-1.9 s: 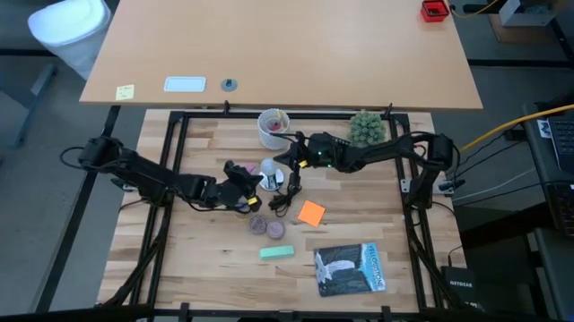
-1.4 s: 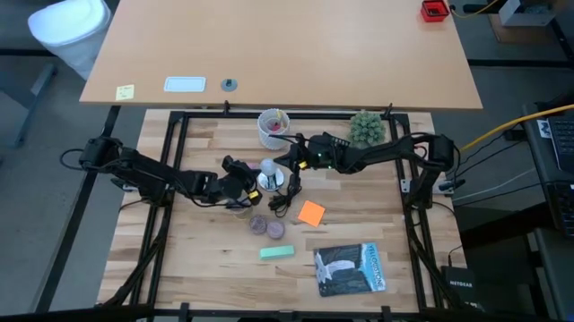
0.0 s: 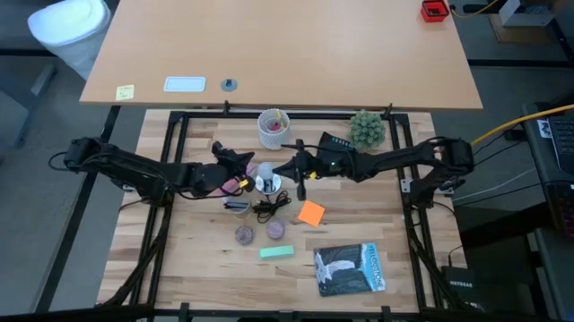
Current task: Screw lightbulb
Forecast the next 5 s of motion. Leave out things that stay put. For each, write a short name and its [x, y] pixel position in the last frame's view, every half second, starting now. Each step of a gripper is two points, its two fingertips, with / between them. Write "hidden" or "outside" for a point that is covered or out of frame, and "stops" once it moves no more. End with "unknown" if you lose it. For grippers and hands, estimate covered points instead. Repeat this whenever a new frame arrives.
robot's left gripper: [254, 154]/[254, 154] [243, 152]/[243, 152] [240, 156]/[240, 156] [240, 154]/[240, 154] [239, 154]/[239, 154] [249, 160]/[249, 161] [259, 162]/[259, 162] [260, 166]/[260, 166] [259, 175]/[259, 175] [257, 169]/[257, 169] [262, 157]/[262, 157]
robot's right gripper: [272, 171]/[272, 170] [295, 169]/[295, 169] [299, 189]/[299, 188] [292, 191]/[292, 191] [278, 190]/[278, 190] [275, 183]/[276, 183] [274, 175]/[274, 175] [275, 169]/[275, 169] [276, 161]/[276, 161] [277, 158]/[277, 157] [273, 186]/[273, 185]

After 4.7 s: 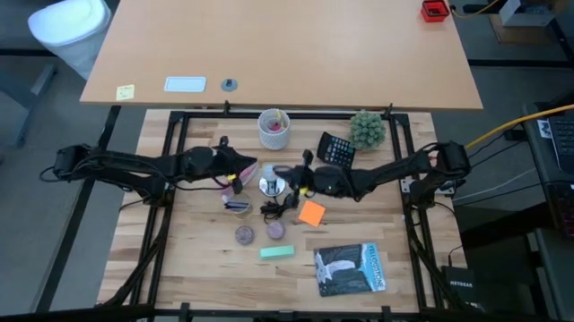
robot's left gripper: [256, 161]/[256, 161] [264, 163]/[264, 163] [265, 168]/[265, 168] [265, 173]/[265, 173] [266, 172]/[266, 172] [265, 152]/[265, 153] [268, 161]/[268, 161] [267, 167]/[267, 167] [267, 171]/[267, 171] [268, 160]/[268, 160] [268, 151]/[268, 151]
robot's right gripper: [275, 172]/[275, 171] [273, 184]/[273, 184] [276, 177]/[276, 176] [280, 170]/[280, 169] [280, 167]/[281, 167] [275, 189]/[275, 189] [276, 177]/[276, 177] [278, 169]/[278, 169] [281, 163]/[281, 162] [281, 163]/[281, 163] [274, 189]/[274, 189]

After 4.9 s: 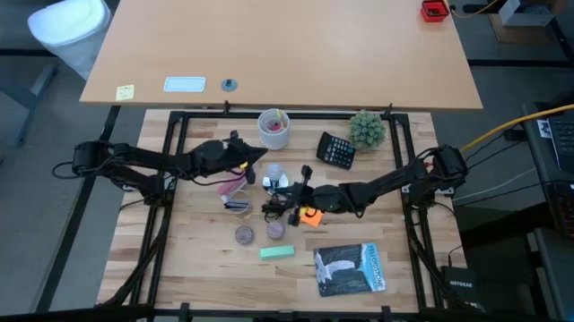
robot's left gripper: [267, 150]/[267, 150] [270, 163]/[270, 163] [268, 168]/[268, 168] [265, 175]/[265, 175] [262, 161]/[262, 161] [263, 152]/[263, 152] [265, 157]/[265, 157] [267, 164]/[267, 164] [267, 175]/[267, 175] [268, 174]/[269, 174] [266, 150]/[267, 150]
robot's right gripper: [275, 187]/[275, 187] [277, 179]/[277, 179] [281, 173]/[281, 173] [285, 164]/[285, 164] [285, 168]/[285, 168] [281, 181]/[281, 181] [279, 181]/[279, 180] [280, 172]/[281, 172] [283, 166]/[284, 165] [285, 158]/[286, 158] [283, 178]/[283, 178]

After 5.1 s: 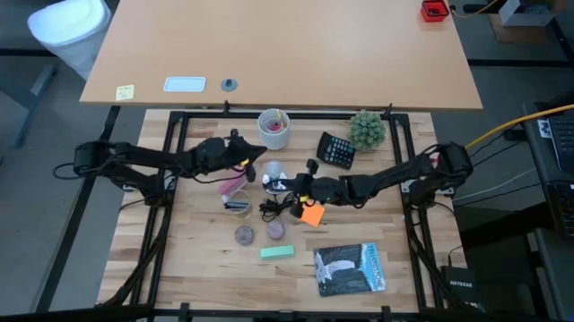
robot's left gripper: [267, 149]/[267, 149] [270, 160]/[270, 160] [271, 163]/[271, 163] [270, 164]/[270, 164] [268, 170]/[268, 170] [269, 176]/[269, 176] [272, 159]/[272, 159] [272, 154]/[272, 154] [273, 157]/[273, 157] [272, 159]/[272, 159] [272, 163]/[272, 163]
robot's right gripper: [282, 182]/[282, 181] [282, 175]/[282, 175] [283, 168]/[283, 168] [284, 165]/[284, 165] [284, 164]/[285, 164] [286, 158]/[286, 157] [286, 167]/[287, 166] [283, 194]/[283, 193] [283, 190]/[289, 183] [281, 187]/[288, 180] [278, 184]/[285, 177]

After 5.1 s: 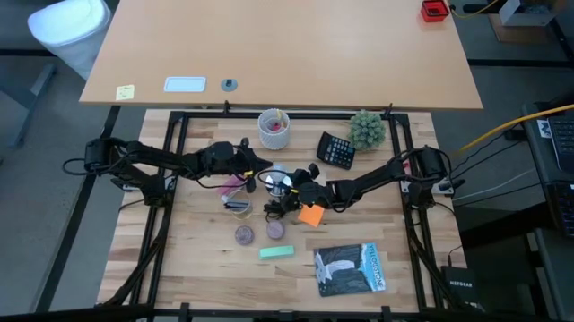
robot's left gripper: [273, 165]/[273, 165] [272, 168]/[272, 169] [270, 177]/[270, 177] [268, 168]/[268, 168] [267, 151]/[267, 151] [275, 158]/[275, 158] [271, 166]/[271, 166] [270, 174]/[270, 174] [269, 170]/[269, 170] [270, 157]/[270, 157] [271, 170]/[271, 170]

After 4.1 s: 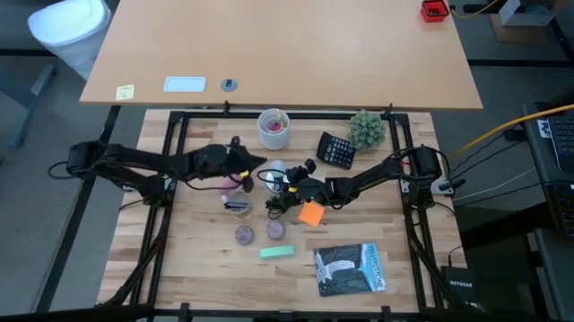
white light bulb: [278, 168] [279, 168] [279, 169] [280, 169] [279, 169] [279, 169] [278, 169] [277, 168] [278, 162] [276, 151] [275, 152]
robot's left gripper: [267, 163]/[267, 163] [271, 159]/[271, 159] [271, 173]/[271, 173] [274, 167]/[274, 167] [272, 157]/[272, 158] [273, 168]/[273, 168] [272, 169]/[272, 169] [265, 176]/[265, 176] [266, 191]/[266, 191] [271, 191]/[271, 191] [271, 184]/[271, 184]
robot's right gripper: [276, 178]/[283, 170] [276, 178]/[283, 170] [277, 178]/[283, 170] [277, 178]/[283, 170] [277, 178]/[283, 170] [275, 177]/[281, 169] [275, 177]/[281, 169] [275, 176]/[281, 168] [275, 170]/[282, 162] [277, 161]/[284, 154] [277, 162]/[284, 155]

